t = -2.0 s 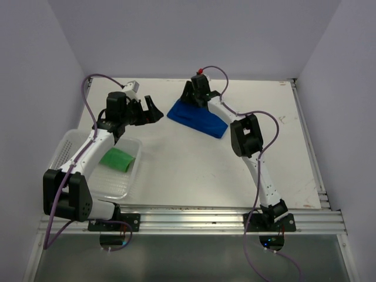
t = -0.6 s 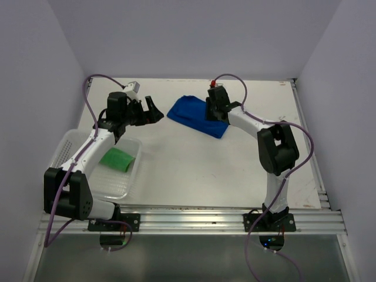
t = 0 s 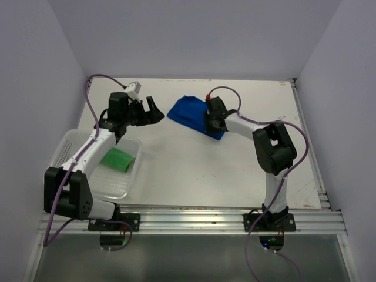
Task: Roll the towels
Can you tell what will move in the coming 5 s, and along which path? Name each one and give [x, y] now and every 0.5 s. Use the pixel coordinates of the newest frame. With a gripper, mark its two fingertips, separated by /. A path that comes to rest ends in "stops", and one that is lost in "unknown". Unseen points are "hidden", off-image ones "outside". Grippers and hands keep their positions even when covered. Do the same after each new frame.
blue towel: [197, 118] [200, 131] [202, 138] [205, 146] [204, 151] [198, 151] [193, 152] stops
robot's left gripper: [148, 118]/[164, 116] [148, 118]/[164, 116] [149, 119]/[166, 117] [151, 120]/[168, 119] [152, 120]/[169, 120] [152, 121]/[169, 120] [152, 121]/[169, 120] [155, 118]/[172, 118] [186, 112]/[203, 115] [204, 122]/[221, 127] [213, 133]/[228, 136]
robot's right gripper: [206, 133]/[210, 132] [207, 149]/[211, 148] [212, 169]/[221, 164] [227, 148]/[235, 149] [221, 154]/[231, 156] [207, 149]/[217, 146] [207, 147]/[216, 140] [227, 145]/[237, 148] [224, 159]/[231, 163] [220, 160]/[225, 163] [222, 162]/[223, 163]

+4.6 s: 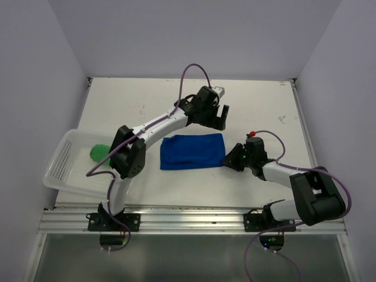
blue towel: [193, 152] [192, 152] [192, 152] [192, 151] [192, 151] [192, 153] [192, 157] [187, 159] [185, 158] [184, 159] [182, 159]
robot's left gripper: [207, 123]/[224, 128] [215, 136]/[229, 137] [216, 139]/[227, 139] [217, 137]/[224, 137] [217, 138]/[222, 138] [217, 138]/[218, 138] [217, 140]/[217, 140] [213, 139]/[213, 139] [211, 140]/[211, 139] [208, 140]/[208, 140] [202, 141]/[203, 141]
robot's right gripper: [220, 161]/[224, 163] [222, 162]/[222, 162] [220, 160]/[221, 161] [220, 160]/[221, 160] [220, 161]/[221, 161] [222, 161]/[223, 161] [223, 164]/[224, 164] [218, 165]/[219, 165] [215, 166]/[217, 166] [212, 167]/[213, 166] [210, 167]/[211, 166]

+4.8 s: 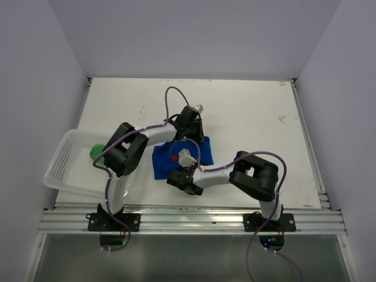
robot's left gripper: [204, 140]/[204, 140] [202, 141]/[202, 141] [198, 136]/[198, 136] [197, 136]/[197, 136] [196, 137]/[196, 137] [196, 137]/[196, 137] [196, 137]/[196, 137] [194, 137]/[196, 137] [190, 132]/[195, 132] [193, 125]/[197, 125] [192, 125]/[197, 124]
robot's right gripper: [210, 167]/[211, 166] [209, 168]/[210, 166] [206, 169]/[211, 167] [214, 155]/[219, 155] [208, 150]/[214, 153] [205, 155]/[210, 158] [206, 158]/[207, 159] [206, 160]/[208, 160] [213, 160]/[215, 160] [210, 163]/[211, 163] [202, 165]/[203, 164]

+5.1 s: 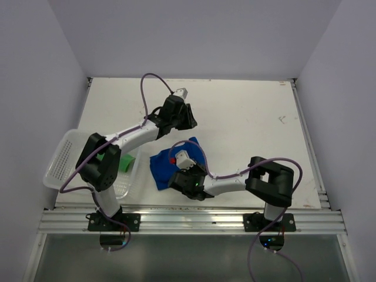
robot's left gripper: [192, 124]/[196, 124] [190, 130]/[195, 130] [194, 136]/[197, 135] [196, 146]/[200, 146] [193, 150]/[196, 150] [193, 149]/[196, 149] [192, 149]/[195, 149] [191, 150]/[194, 150] [190, 150]/[194, 150] [190, 150]/[193, 150] [192, 145]/[196, 145]
robot's right gripper: [202, 165]/[203, 164] [198, 167]/[198, 166] [197, 167]/[197, 166] [196, 167]/[197, 166] [197, 167]/[197, 166] [196, 168]/[199, 165] [198, 170]/[205, 166] [202, 160]/[210, 162] [197, 165]/[204, 167] [198, 167]/[200, 167] [201, 167]/[203, 167]

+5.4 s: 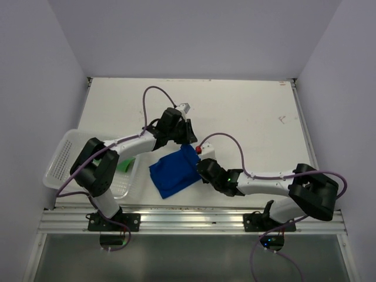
blue towel: [176, 172] [177, 172] [179, 173] [179, 173] [179, 173] [179, 173] [179, 173] [179, 174] [179, 174] [180, 175] [185, 174]
robot's left gripper: [193, 140]/[197, 140] [192, 141]/[196, 141] [190, 145]/[194, 145] [187, 158]/[190, 157] [188, 158]/[191, 158] [187, 158]/[190, 157] [187, 158]/[190, 157] [187, 158]/[190, 158] [187, 158]/[190, 158] [189, 148]/[192, 147] [188, 144]/[192, 143]
robot's right gripper: [202, 170]/[204, 169] [204, 167]/[206, 166] [195, 174]/[197, 173] [196, 175]/[197, 173] [196, 175]/[201, 172] [197, 173]/[206, 168] [201, 163]/[212, 163] [194, 170]/[204, 171] [196, 172]/[199, 172] [199, 173]/[202, 172] [199, 172]/[202, 171]

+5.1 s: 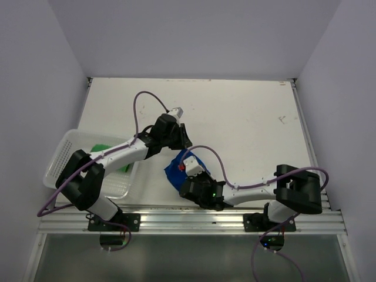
robot's left gripper: [188, 144]/[191, 144] [188, 148]/[192, 148] [186, 163]/[190, 163] [186, 163]/[189, 163] [185, 163]/[189, 163] [185, 163]/[189, 163] [185, 164]/[188, 164] [183, 163]/[188, 163] [182, 157]/[189, 157] [181, 156]/[187, 155] [179, 162]/[185, 161]
robot's right gripper: [201, 171]/[204, 170] [194, 178]/[196, 176] [192, 180]/[194, 178] [190, 184]/[201, 175] [197, 178]/[210, 170] [198, 174]/[211, 173] [194, 178]/[201, 178] [197, 178]/[198, 178] [203, 177]/[204, 177] [199, 184]/[199, 184] [193, 188]/[193, 187]

